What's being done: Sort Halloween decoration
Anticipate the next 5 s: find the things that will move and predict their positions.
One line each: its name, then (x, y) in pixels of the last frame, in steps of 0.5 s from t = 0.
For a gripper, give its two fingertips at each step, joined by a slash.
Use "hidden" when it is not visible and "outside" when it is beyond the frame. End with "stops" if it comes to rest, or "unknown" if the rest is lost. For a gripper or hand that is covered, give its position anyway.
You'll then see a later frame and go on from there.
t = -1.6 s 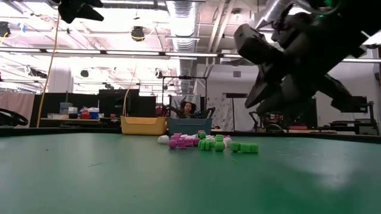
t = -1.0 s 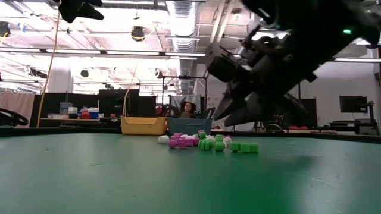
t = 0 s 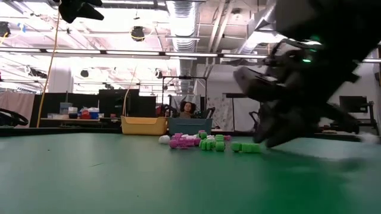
white skeleton toy: (368, 139) (375, 140) (380, 141) stops
robot's left gripper: (104, 19)/(104, 6) (105, 16)/(104, 2) (108, 7)/outside (109, 12)/outside (108, 16)/(111, 2) (116, 23)/(120, 12) (121, 22)/(126, 12) stops
robot's right gripper: (259, 142)/(272, 145) (267, 69)/(278, 77) (317, 56)/(323, 56) (318, 99)/(318, 99) (359, 107)/(359, 107) outside outside outside outside outside outside

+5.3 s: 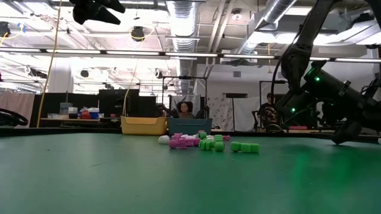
white skeleton toy: (380, 141) hidden (380, 143) (380, 143) (380, 143) (379, 142) (353, 142) (315, 141) stops
robot's left gripper: (121, 23)/(126, 12) (121, 23)/(126, 12) (121, 23)/(126, 13) (121, 22)/(126, 12) (122, 25)/(128, 16) (123, 26)/(128, 16) (123, 25)/(128, 16) (125, 22)/(130, 11) (127, 18)/(132, 6) (127, 19)/(132, 7) (124, 24)/(128, 13)
robot's right gripper: outside (370, 144)/(370, 144) (345, 125)/(345, 125) outside outside outside (357, 145)/(357, 145) (267, 106)/(267, 106) (314, 97)/(315, 97) (304, 117)/(325, 119) (292, 140)/(317, 141)

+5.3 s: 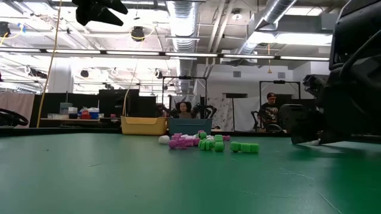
white skeleton toy: (314, 141) (310, 141) (298, 138) (263, 117) (208, 89) (171, 80) (149, 84) (150, 97) hidden hidden hidden
robot's left gripper: (124, 24)/(128, 13) (123, 25)/(128, 15) (123, 26)/(128, 15) (122, 24)/(127, 13) (109, 10)/outside (101, 10)/outside (99, 12)/outside (97, 14)/(103, 3) (96, 16)/(102, 6) stops
robot's right gripper: (293, 153)/(316, 151) (302, 152)/(309, 152) (293, 143)/(297, 143) (255, 111)/(259, 111) (201, 89)/(204, 89) (154, 81)/(157, 82) (148, 82)/(150, 83) (147, 99)/(149, 100) (157, 105)/(160, 106) (154, 104)/(160, 107) (168, 53)/(173, 56)

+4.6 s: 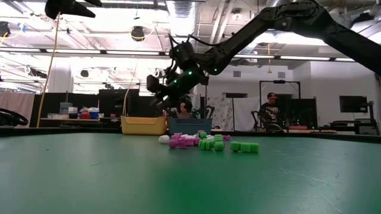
purple skeleton toy: (225, 138) (225, 138) (225, 138) (225, 138) (225, 138) (225, 138) (225, 138) (208, 127) (166, 101) (124, 75) (28, 53)
robot's left gripper: (96, 17)/(102, 7) (96, 17)/(102, 7) (96, 17)/(102, 6) (96, 20)/(102, 9) (103, 25)/(110, 16) (106, 28)/(113, 20) (105, 29)/(113, 20) (105, 29)/(113, 20) (105, 28)/(113, 20) (106, 25)/(112, 13) (100, 12)/outside
robot's right gripper: (152, 102)/(158, 105) (181, 45)/(186, 48) (244, 49)/(249, 51) (221, 94)/(227, 97) (214, 122)/(220, 121) (220, 134)/(224, 133) (223, 151)/(226, 149) (225, 140)/(225, 140) (193, 92)/(193, 92) (127, 74)/(127, 75) (38, 51)/(38, 52)

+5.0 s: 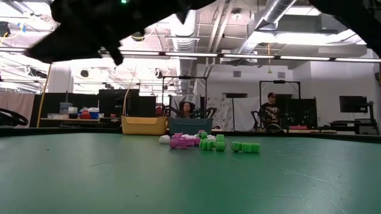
robot's left gripper: (100, 12)/outside (94, 6)/outside (94, 7)/outside (94, 8)/outside (94, 8)/outside (94, 8)/outside (94, 8)/outside (94, 8)/outside (94, 8)/outside (94, 13)/outside (92, 16)/(97, 3)
robot's right gripper: (38, 51)/(38, 52) outside outside outside outside outside outside (208, 10)/(206, 15) (234, 54)/(234, 59) (240, 132)/(241, 131) (244, 154)/(245, 152)

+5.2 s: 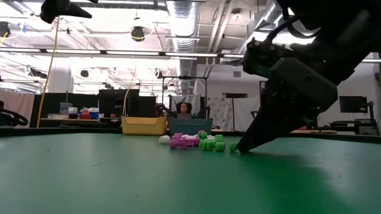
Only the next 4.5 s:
green skeleton toy: (242, 147) (243, 139) (246, 97) hidden hidden hidden hidden hidden hidden hidden
robot's right gripper: (248, 161)/(249, 159) (251, 160)/(251, 160) (246, 96)/(246, 96) outside outside outside outside outside outside (310, 51)/(304, 59)

